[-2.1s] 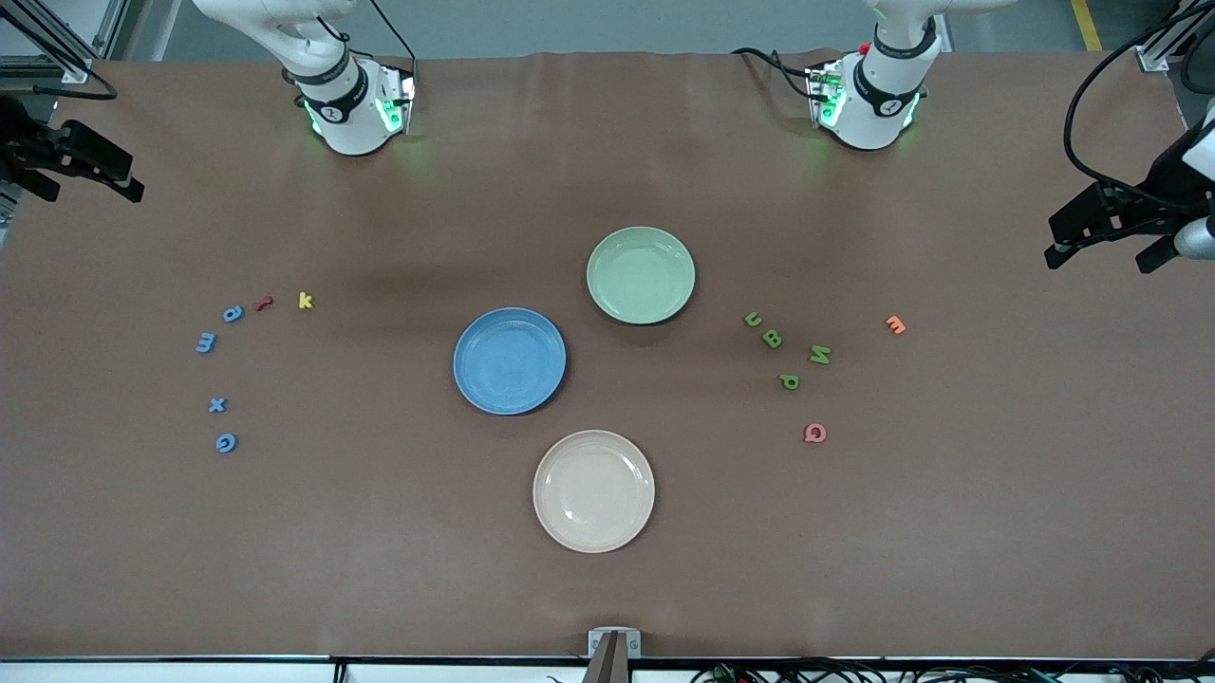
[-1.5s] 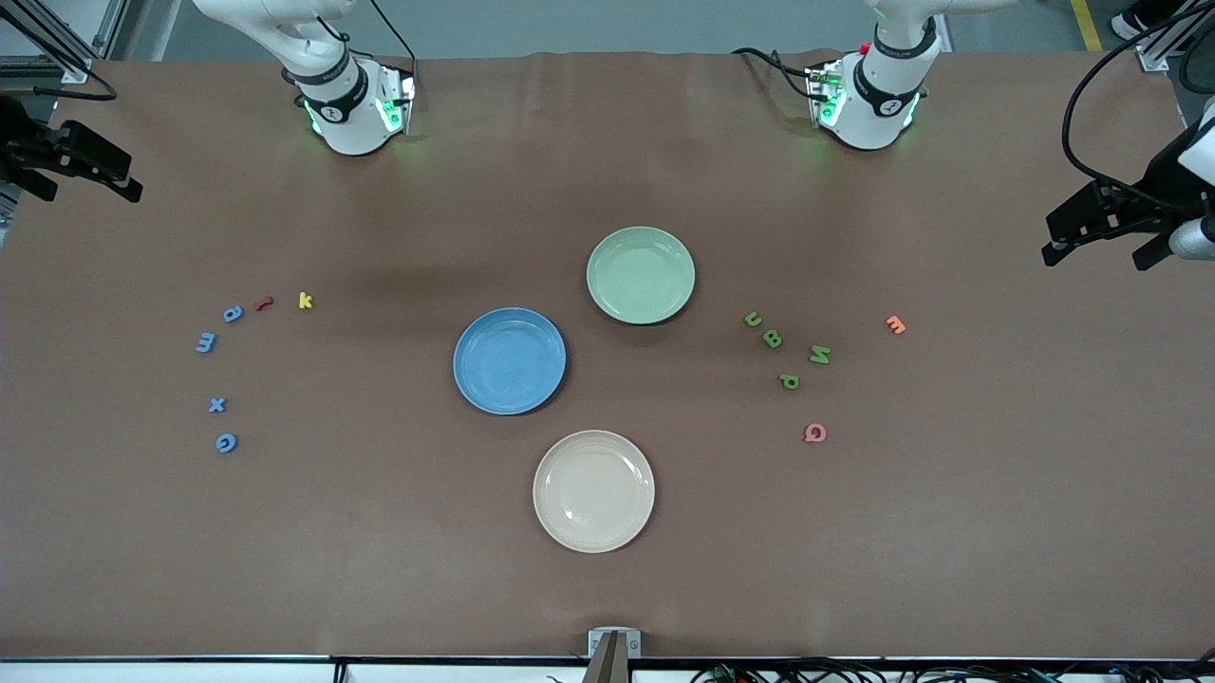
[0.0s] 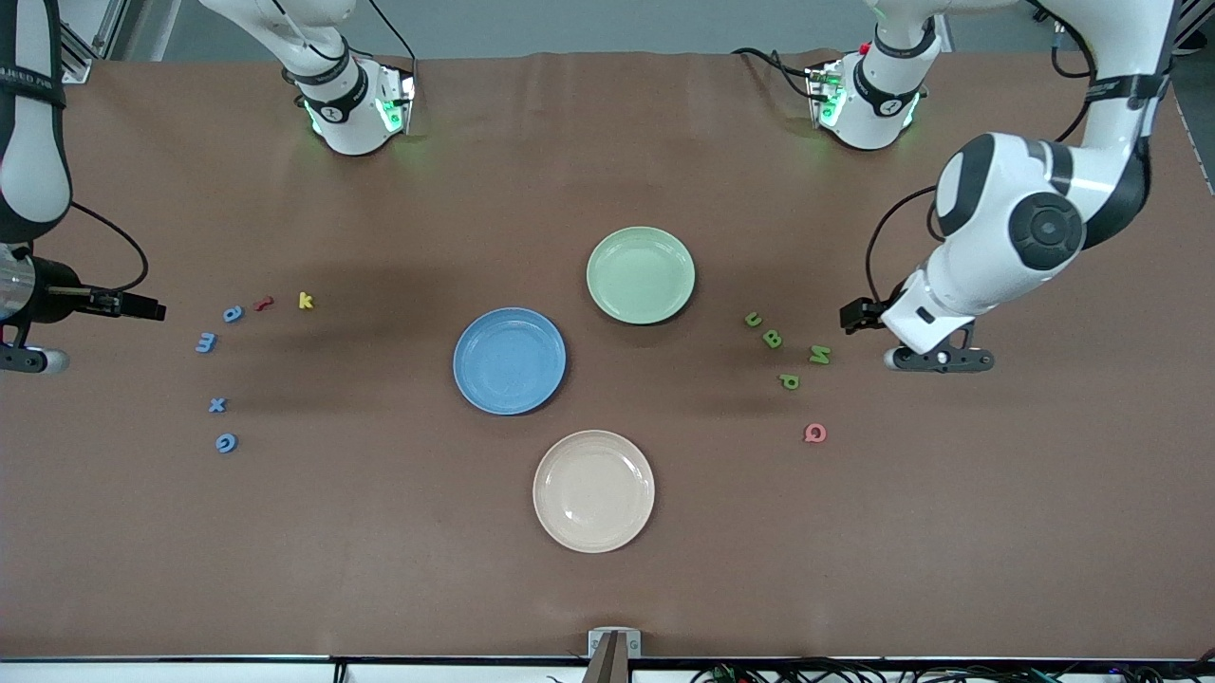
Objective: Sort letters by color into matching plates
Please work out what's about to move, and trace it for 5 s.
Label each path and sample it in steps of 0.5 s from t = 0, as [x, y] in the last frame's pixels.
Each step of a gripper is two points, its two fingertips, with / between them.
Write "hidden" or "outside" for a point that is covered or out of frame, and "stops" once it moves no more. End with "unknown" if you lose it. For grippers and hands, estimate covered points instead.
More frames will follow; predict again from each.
blue letter g: [234, 313] [234, 313] [234, 313] [234, 313] [234, 313] [234, 313] [254, 318] [286, 325] [317, 333] hidden hidden
robot's left gripper: [847, 330]/[905, 332] [803, 341]/[855, 343] [799, 353]/[848, 354] [798, 357]/[843, 358] [799, 359]/[837, 360] [807, 361]/[828, 362] [809, 363]/[827, 363] [800, 338]/[819, 337] [729, 300]/[748, 298] [680, 270]/[699, 268] [650, 252]/[667, 250]
robot's right gripper: [108, 306]/[162, 313] [147, 309]/[190, 312] [176, 313]/[210, 314] [184, 316]/[219, 316] [201, 312]/[234, 312] [211, 310]/[243, 310] [218, 313]/[244, 312] [226, 315]/[243, 315] [293, 327]/[311, 330] [454, 321]/[471, 329] [494, 348]/[516, 361]

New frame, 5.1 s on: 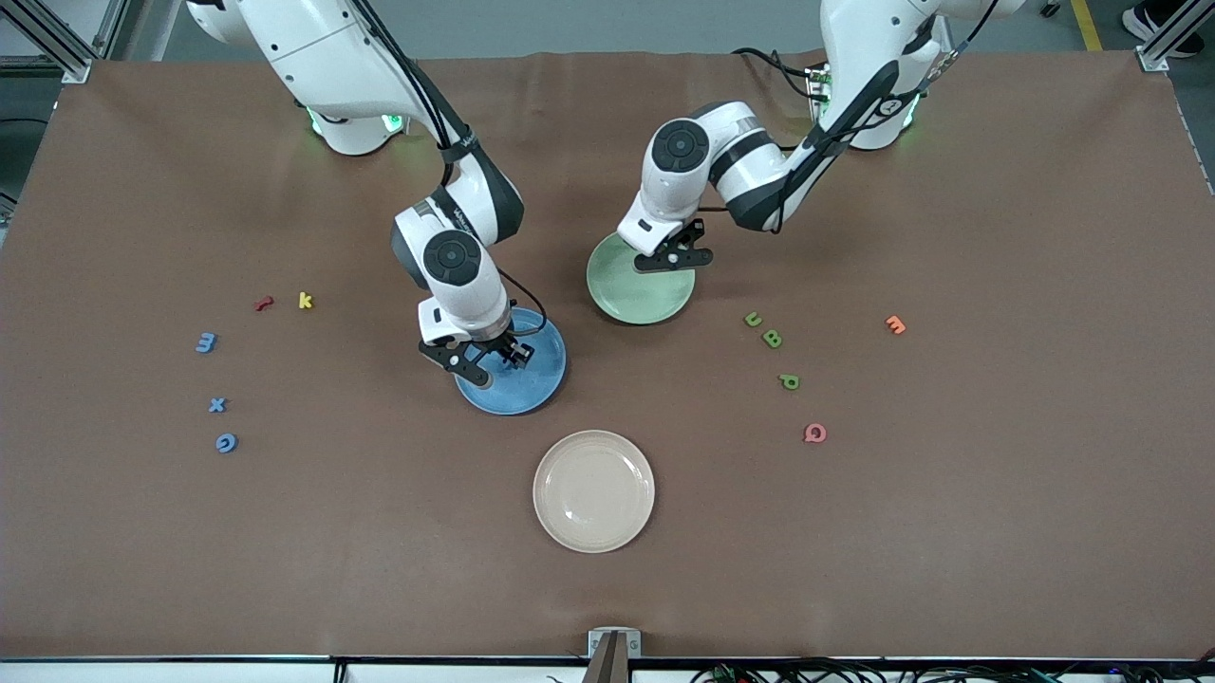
robot's left gripper: [648, 250]/[665, 249] [631, 248]/[648, 247] [624, 258]/[644, 256] [626, 276]/[673, 269] [673, 303]/[721, 297] [706, 305]/[753, 298] [719, 315]/[766, 308] [725, 320]/[770, 314] [725, 321]/[762, 316] [731, 322]/[762, 318] [735, 323]/[756, 321]
robot's right gripper: [492, 349]/[517, 362] [429, 363]/[474, 381] [303, 356]/[351, 368] [216, 345]/[255, 351] [178, 342]/[213, 347] [189, 343]/[222, 349] [192, 343]/[205, 345] [233, 349]/[246, 352] [376, 344]/[388, 350] [504, 324]/[515, 331] [496, 335]/[529, 359]

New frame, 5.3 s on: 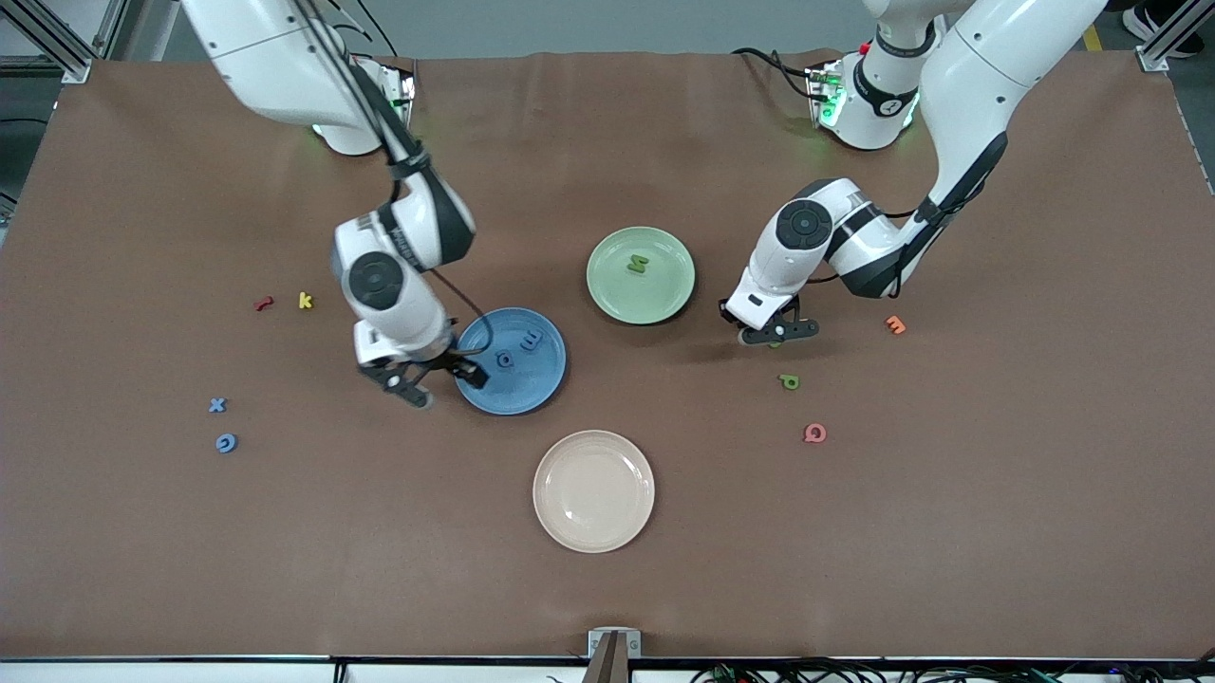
blue letter x: [216, 404] [216, 404] [216, 404] [216, 404] [216, 404] hidden hidden hidden [530, 381] stops
robot's left gripper: [739, 323]/[752, 322] [735, 324]/[748, 322] [696, 304]/[710, 301] [666, 275]/[680, 272] [659, 266]/[673, 264] [648, 267]/[683, 261] [671, 293]/[718, 285] [712, 317]/[759, 310] [745, 332]/[793, 325] stops
robot's right gripper: [437, 357]/[478, 380] [290, 384]/[333, 396] [211, 388]/[241, 392] [202, 401]/[231, 402] [199, 405]/[228, 405] [212, 407]/[225, 407] [272, 398]/[286, 401] [424, 349]/[436, 356] [480, 327]/[503, 343] [410, 351]/[454, 373] [247, 397]/[290, 406]

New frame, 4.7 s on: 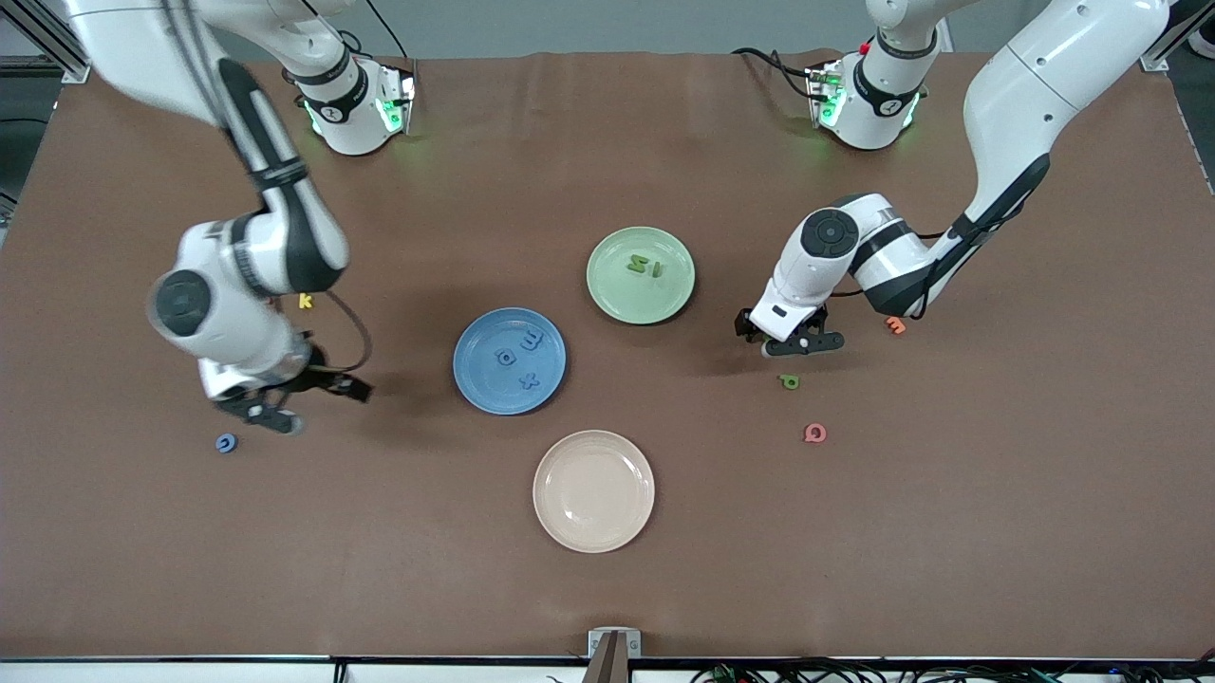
round blue letter G: [226, 442] [226, 442] hidden hidden hidden hidden hidden hidden hidden [522, 328] [522, 328]
robot's left gripper: [749, 337]/[793, 332] [756, 339]/[783, 336] [761, 340]/[775, 339] [740, 332]/[754, 330] [685, 303]/[699, 300] [643, 292]/[657, 289] [630, 299]/[644, 296] [622, 303]/[651, 295] [638, 320]/[684, 307] [694, 344]/[741, 332] [744, 367]/[793, 360]
robot's right gripper: [317, 380]/[364, 396] [229, 413]/[263, 418] [215, 441]/[245, 442] [212, 446]/[242, 446] [210, 447]/[239, 448] [224, 447]/[241, 448] [320, 409]/[337, 415] [471, 337]/[486, 347] [470, 322]/[508, 346] [381, 328]/[433, 346] [216, 308]/[282, 316]

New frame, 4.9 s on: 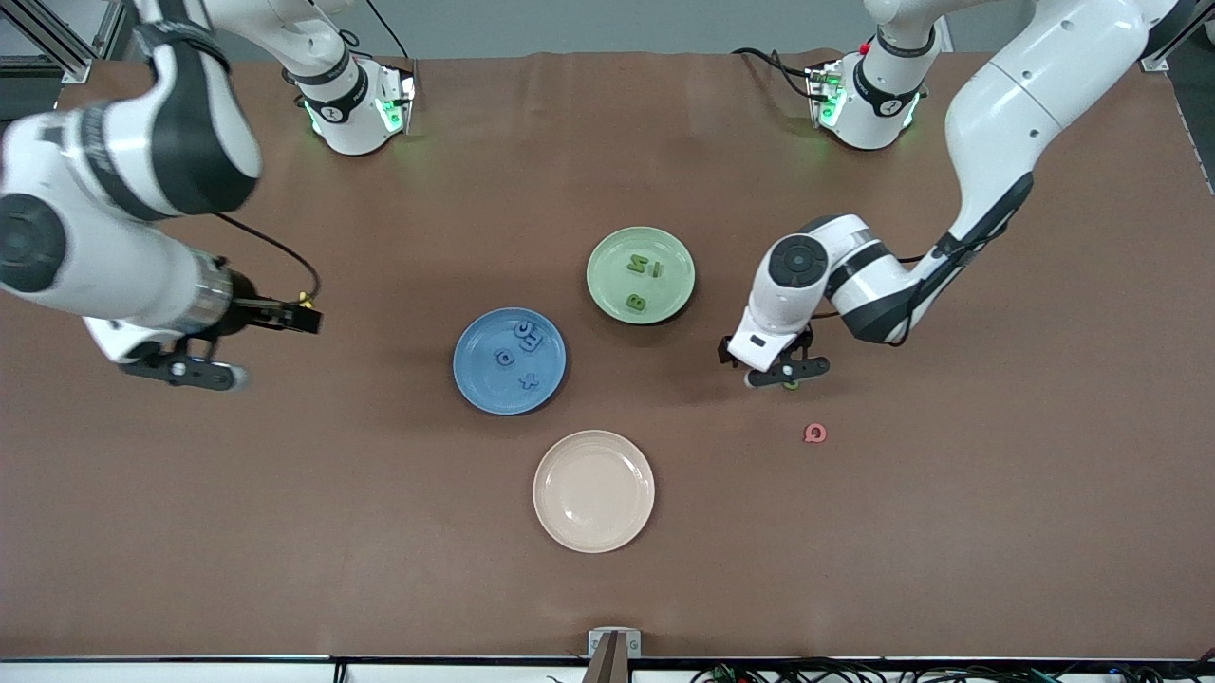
robot's left gripper: [736, 363]/[784, 354] [769, 375]/[818, 374] [766, 373]/[814, 372] [763, 377]/[810, 377] [767, 381]/[804, 380] [776, 385]/[794, 385] [774, 385]/[792, 385] [725, 343]/[744, 341] [666, 296]/[684, 294] [660, 288]/[678, 285] [647, 288]/[692, 281]
robot's right gripper: [246, 313]/[309, 323] [121, 299]/[190, 306] [87, 301]/[157, 311] [94, 285]/[165, 293] [73, 231]/[150, 237] [65, 202]/[143, 206] [71, 197]/[149, 201] [74, 197]/[152, 201] [63, 206]/[143, 207] stops

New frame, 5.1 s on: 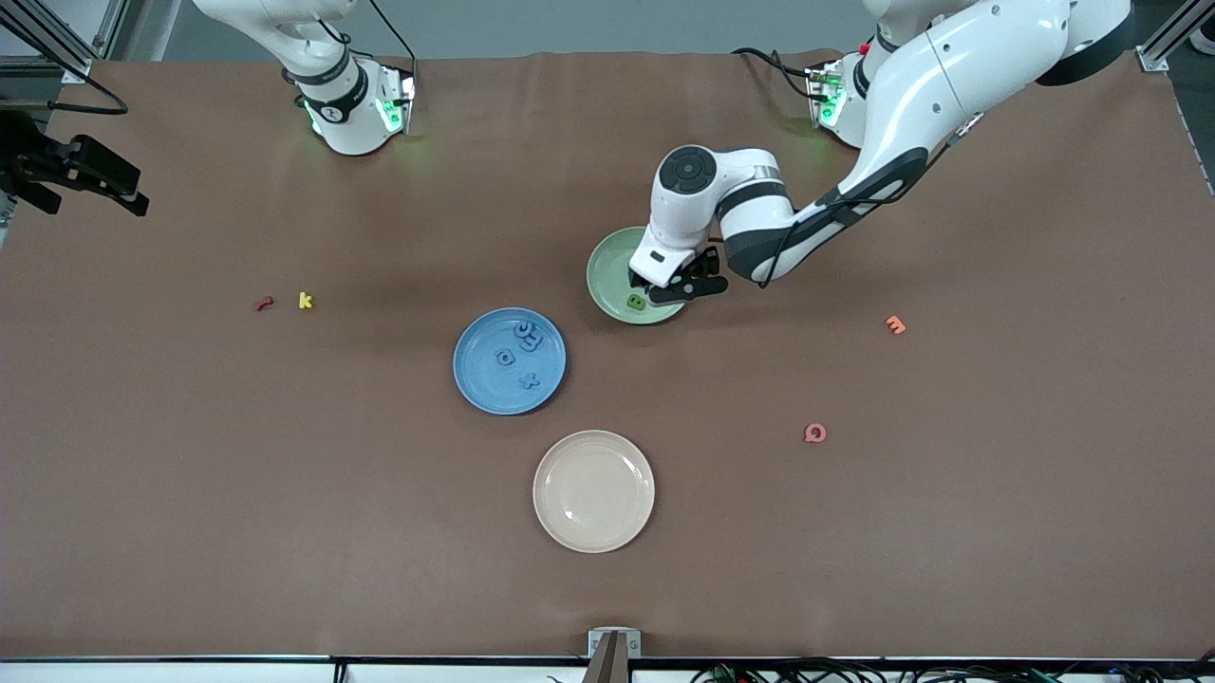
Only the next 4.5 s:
robot's left gripper: [648, 290]/[694, 282] [686, 318]/[735, 307] [708, 333]/[758, 323] [771, 334]/[824, 333] [864, 338]/[919, 341] [974, 322]/[1039, 320] [1039, 283]/[1113, 282] [1053, 282]/[1128, 279] [1060, 265]/[1138, 262] [1062, 265]/[1139, 262]

